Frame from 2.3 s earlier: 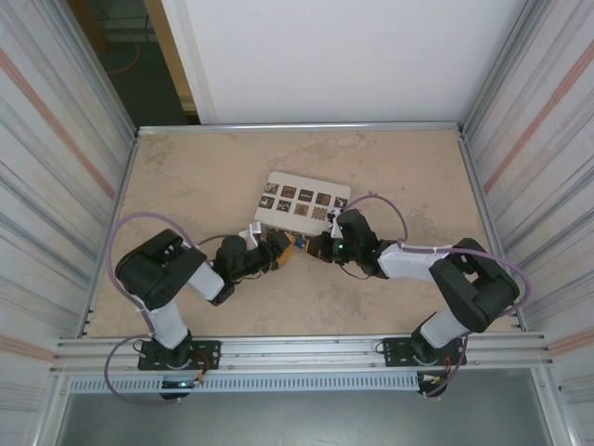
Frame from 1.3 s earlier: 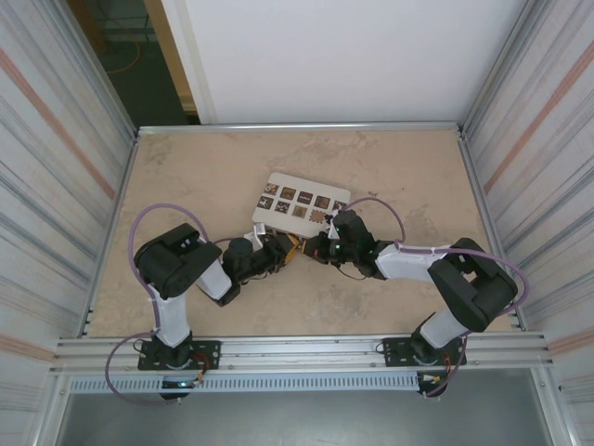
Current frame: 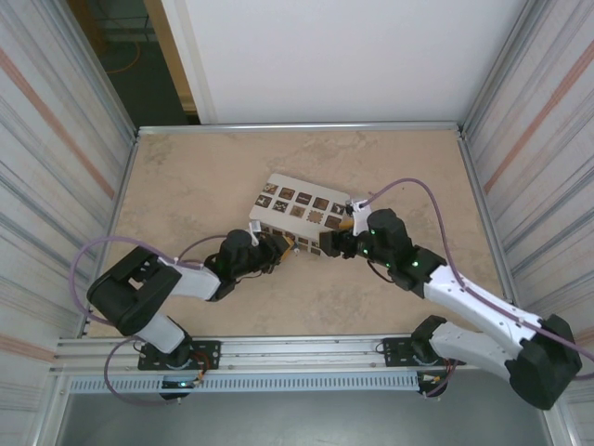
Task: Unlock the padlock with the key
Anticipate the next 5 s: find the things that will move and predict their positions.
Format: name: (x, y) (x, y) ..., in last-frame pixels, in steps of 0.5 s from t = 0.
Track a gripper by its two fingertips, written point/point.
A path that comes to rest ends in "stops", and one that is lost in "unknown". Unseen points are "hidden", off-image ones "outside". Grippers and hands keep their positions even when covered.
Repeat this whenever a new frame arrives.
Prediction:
robot's right gripper: (320, 233)/(339, 226) (319, 258)/(338, 233) (315, 268)/(326, 237) (306, 266)/(314, 240) (300, 263)/(303, 250) (298, 258)/(300, 249) (296, 256)/(297, 252) (295, 252)/(295, 252) stops

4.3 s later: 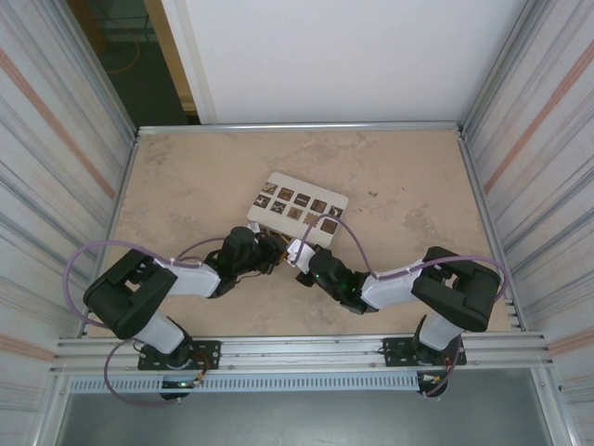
small blue padlock: (288, 243) (289, 243) (291, 242) (294, 243) (302, 246) (312, 249) (315, 251) (309, 253) stops
small silver key: hidden hidden hidden hidden hidden (319, 256) (320, 258) (308, 261) (303, 260) stops
robot's left gripper: (291, 247)/(291, 246) (293, 248)/(294, 246) (294, 247)/(295, 245) (294, 254)/(299, 245) (281, 250)/(290, 239) (257, 241)/(273, 234) (240, 243)/(259, 237) (229, 240)/(248, 231) (238, 230)/(258, 220) (254, 220)/(271, 211) (266, 229)/(278, 223)
robot's right gripper: (296, 250)/(296, 250) (298, 251)/(298, 251) (299, 251)/(300, 250) (300, 254)/(300, 253) (310, 255)/(310, 254) (319, 258)/(319, 258) (320, 260)/(320, 260) (320, 262)/(328, 259) (314, 256)/(336, 247) stops

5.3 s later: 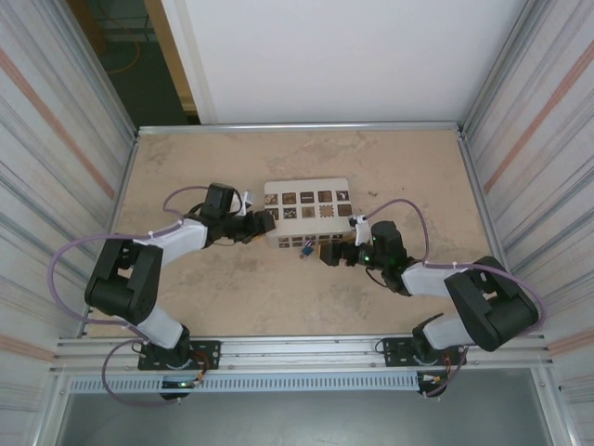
white tin box with picture squares: (309, 213) (300, 209) stops
robot's left gripper: (267, 232)/(277, 227) (267, 244)/(277, 239) (260, 243)/(273, 237) (244, 221)/(259, 217) (264, 194)/(279, 193) (284, 201)/(297, 199) stops
robot's right gripper: (319, 246)/(339, 241) (316, 231)/(334, 224) (316, 227)/(334, 221) (327, 229)/(346, 224) (343, 228)/(365, 223) (349, 237)/(371, 236) (345, 237)/(367, 240) (335, 236)/(351, 238) (320, 242)/(333, 240) (309, 237)/(322, 235) (305, 236)/(315, 233)

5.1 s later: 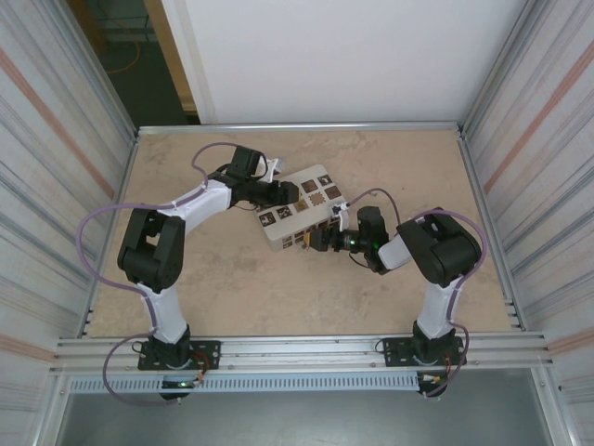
small blue padlock: (308, 240) (308, 240) (308, 240) (311, 241) (313, 243) (317, 243) (321, 239) (324, 230) (333, 215) (348, 208) (362, 214)
small silver key: (304, 246) (304, 247) (304, 247) (308, 249) (312, 251) (316, 251) (319, 248) (321, 238) (329, 222) (344, 215) (360, 221)
robot's left gripper: (288, 202)/(300, 200) (288, 202)/(300, 200) (289, 202)/(301, 200) (290, 202)/(302, 201) (290, 202)/(302, 201) (291, 204)/(303, 203) (294, 209)/(305, 208) (295, 210)/(307, 209) (296, 211)/(308, 210) (295, 215)/(308, 213) (289, 208)/(305, 207)
robot's right gripper: (304, 236)/(314, 233) (303, 236)/(311, 233) (303, 236)/(310, 233) (306, 238)/(311, 236) (312, 236)/(312, 236) (317, 235)/(317, 235) (323, 230)/(323, 230) (326, 221)/(326, 221) (333, 206)/(333, 206) (354, 197)/(354, 197) (364, 203)/(365, 203)

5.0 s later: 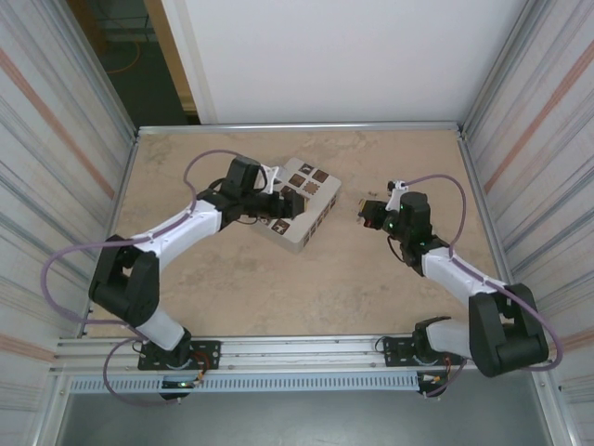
small blue padlock: (362, 213) (367, 229) (366, 250) (360, 271) (356, 281) (350, 284) stops
small silver key: (359, 220) (365, 235) (365, 257) (361, 281) (356, 291) (351, 293) stops
robot's left gripper: (290, 209)/(306, 208) (269, 204)/(287, 204) (236, 211)/(260, 213) (213, 222)/(240, 222) (209, 225)/(237, 223) (209, 225)/(237, 223) (209, 225)/(237, 223) (207, 225)/(235, 222) (200, 225)/(229, 222) (175, 225)/(207, 216) (158, 221)/(193, 213)
robot's right gripper: (364, 203)/(364, 203) (367, 214)/(367, 214) (365, 239)/(365, 239) (359, 266)/(359, 266) (351, 274)/(352, 274) (346, 276)/(346, 276) (344, 275)/(350, 275) (346, 262)/(362, 263) (360, 237)/(385, 239) (389, 220)/(419, 227) (403, 220)/(435, 228)

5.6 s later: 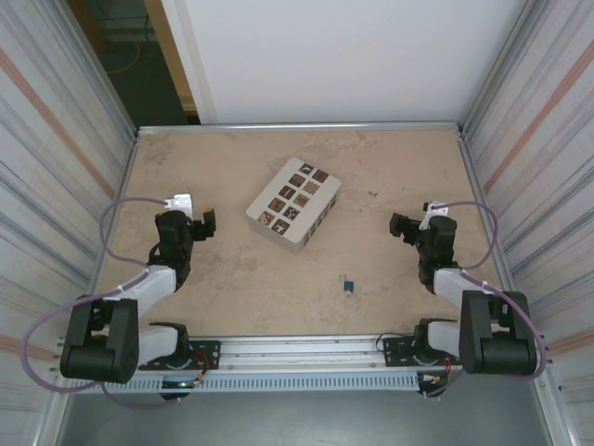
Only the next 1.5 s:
robot's right gripper: (399, 214)/(429, 220) (398, 208)/(429, 211) (396, 206)/(426, 208) (396, 203)/(426, 205)

